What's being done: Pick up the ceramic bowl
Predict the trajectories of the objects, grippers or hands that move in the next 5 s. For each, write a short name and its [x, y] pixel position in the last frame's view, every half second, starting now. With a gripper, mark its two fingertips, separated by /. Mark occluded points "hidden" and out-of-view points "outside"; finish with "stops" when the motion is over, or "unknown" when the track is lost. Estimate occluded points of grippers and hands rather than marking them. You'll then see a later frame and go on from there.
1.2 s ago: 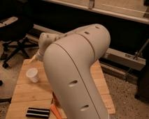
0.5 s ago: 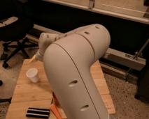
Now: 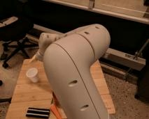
robot's right gripper: [45, 70]/[27, 66] [45, 70]/[27, 66] [45, 70]/[27, 66] [45, 70]/[27, 66] [45, 71]/[28, 67] [49, 75]/[31, 72] [51, 82]/[34, 77] [52, 91]/[35, 86] [53, 98]/[35, 94] [56, 99]/[39, 95] [55, 100]/[41, 96]

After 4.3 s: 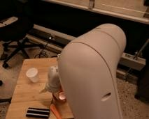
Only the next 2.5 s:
red-brown ceramic bowl: [61, 94] [60, 95] [59, 96] [58, 96] [56, 90] [54, 85]
robot's right gripper: [55, 99]/[38, 95] [56, 100]/[39, 96] [52, 99]/[44, 97] [48, 96]/[47, 96] [48, 87]/[47, 86] [47, 79]/[46, 78]

